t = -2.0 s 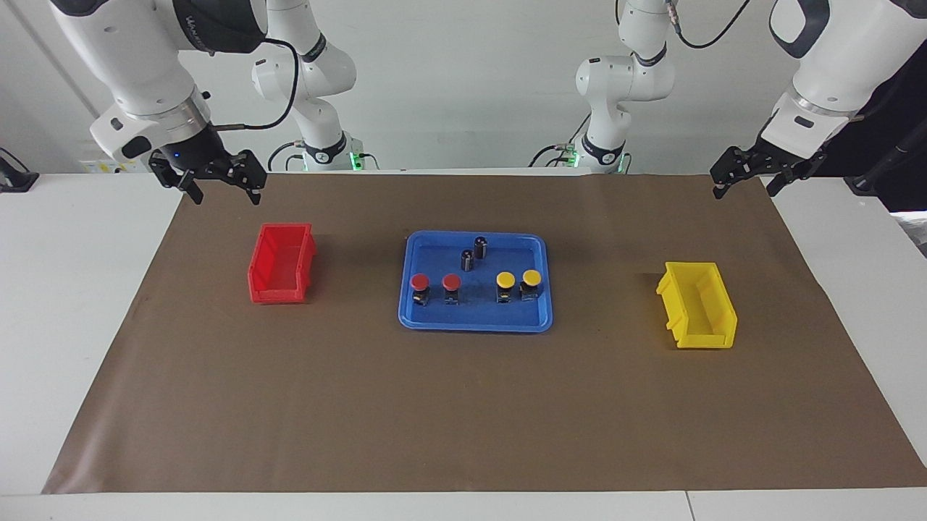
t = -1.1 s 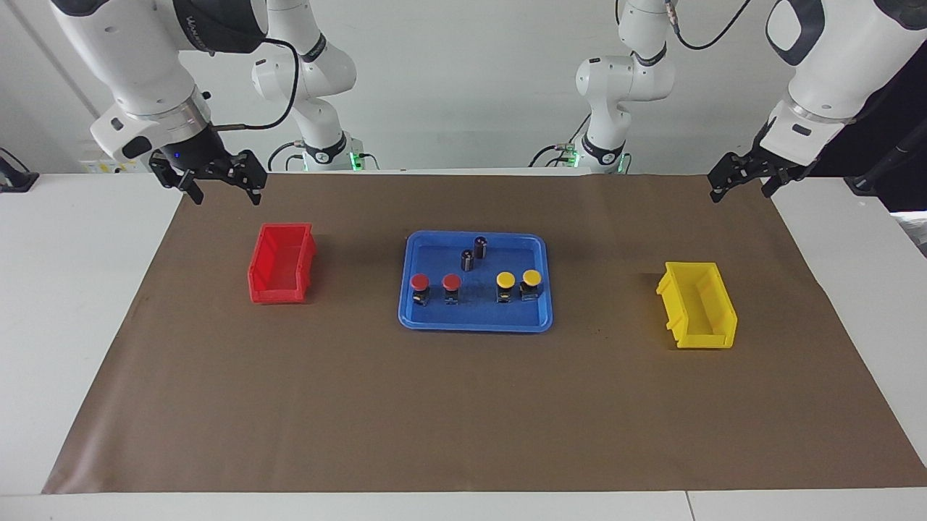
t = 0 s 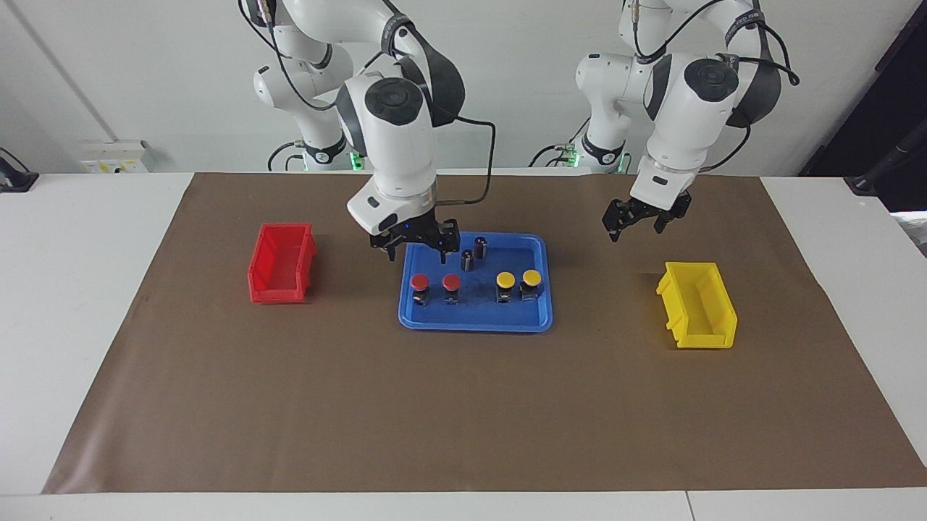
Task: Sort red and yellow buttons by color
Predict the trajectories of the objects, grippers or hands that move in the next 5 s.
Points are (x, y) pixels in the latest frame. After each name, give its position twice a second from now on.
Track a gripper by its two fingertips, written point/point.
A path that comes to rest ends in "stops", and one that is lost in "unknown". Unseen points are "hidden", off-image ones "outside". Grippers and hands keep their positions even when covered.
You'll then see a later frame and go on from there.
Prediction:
red push button: (420, 288) (420, 288) (420, 288) (420, 288) (420, 288) (418, 286) (387, 270) (312, 243) (274, 233) (280, 241) (284, 246)
robot's left gripper: (616, 239)/(657, 231) (615, 240)/(656, 231) (615, 240)/(656, 231) (616, 240)/(657, 231) (617, 240)/(657, 231) (620, 241)/(660, 232) (620, 242)/(661, 233) (574, 256)/(613, 247) (529, 281)/(563, 272) (525, 280)/(558, 271) (522, 279)/(554, 271)
robot's right gripper: (393, 257)/(440, 260) (395, 263)/(436, 264) (399, 275)/(432, 276) (402, 284)/(433, 285) (405, 286)/(432, 287) (410, 288)/(427, 288) (387, 272)/(407, 273) (276, 233)/(297, 232) (264, 232)/(283, 229) (269, 244)/(287, 242) (276, 249)/(293, 247)

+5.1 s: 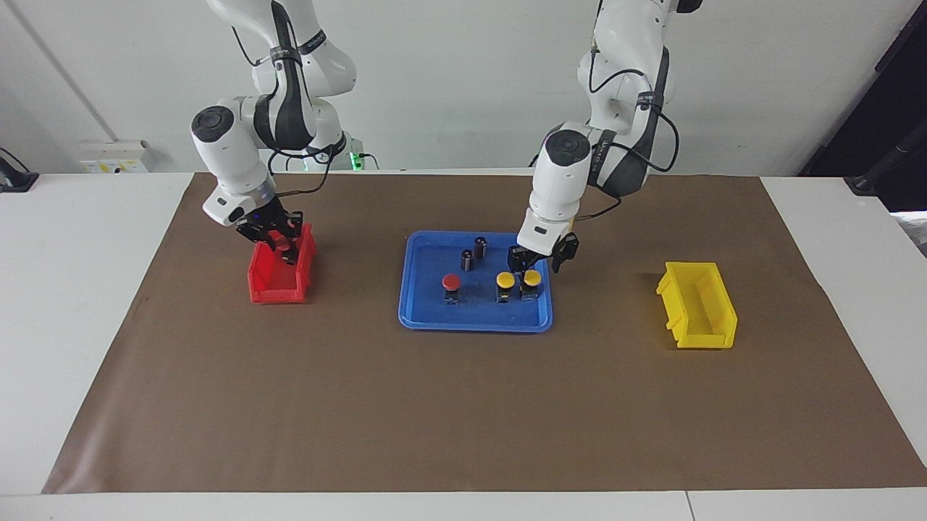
red push button: (450, 288) (450, 288) (450, 288) (450, 288) (450, 288) (450, 288) (450, 288) (436, 283) (362, 266) (258, 245) (267, 258)
yellow push button: (530, 284) (533, 284) (537, 277) (633, 267) (709, 271) (710, 282) (699, 288) stops
robot's left gripper: (522, 279)/(553, 271) (525, 281)/(542, 276) (530, 273)/(546, 268) (632, 261)/(649, 256) (716, 260)/(734, 256) (712, 277)/(730, 274) (695, 283)/(711, 280) (692, 283)/(708, 280) (695, 280)/(731, 274) (719, 229)/(766, 227) (715, 199)/(765, 200)
robot's right gripper: (276, 249)/(293, 247) (273, 249)/(294, 246) (273, 234)/(297, 232) (354, 244)/(386, 243) (437, 275)/(467, 274) (438, 285)/(469, 285) (438, 287)/(464, 287) (441, 287)/(459, 287) (332, 252)/(353, 251) (247, 243)/(266, 241) (255, 256)/(273, 254)

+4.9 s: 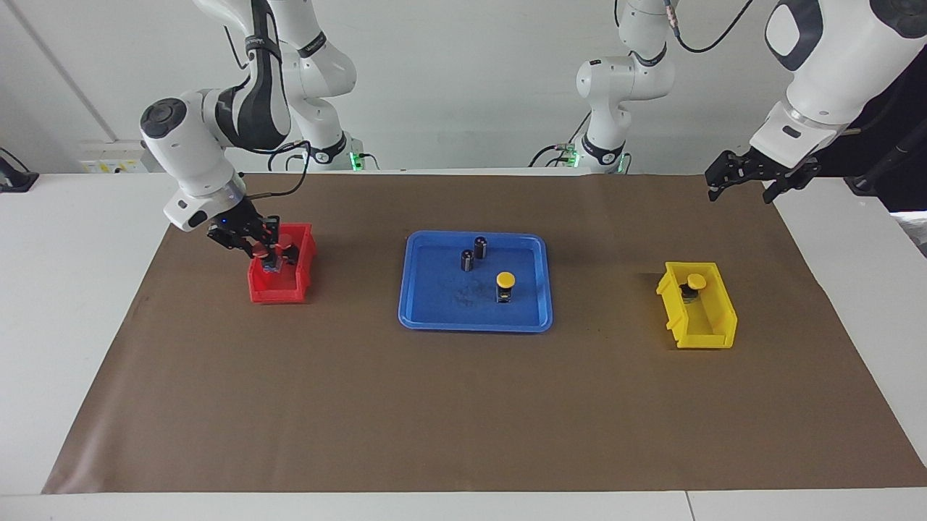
red push button: (267, 258) (274, 265) (281, 270) stops
yellow push button: (504, 287) (504, 287) (504, 287) (504, 287) (508, 283) (599, 284) (714, 291) (721, 302) (707, 311) stops
robot's left gripper: (716, 195)/(767, 196) (605, 246)/(649, 240) (503, 273)/(542, 264) (488, 284)/(522, 276) (497, 284)/(513, 280) (575, 280)/(593, 274) (731, 284)/(749, 279) (714, 299)/(731, 295) (702, 306)/(718, 302) (695, 310)/(723, 303) (710, 287)/(750, 280)
robot's right gripper: (253, 255)/(271, 253) (263, 264)/(281, 262) (271, 270)/(289, 268) (272, 271)/(289, 269) (271, 271)/(291, 268) (258, 266)/(284, 262) (219, 226)/(266, 220) (173, 179)/(227, 176) stops

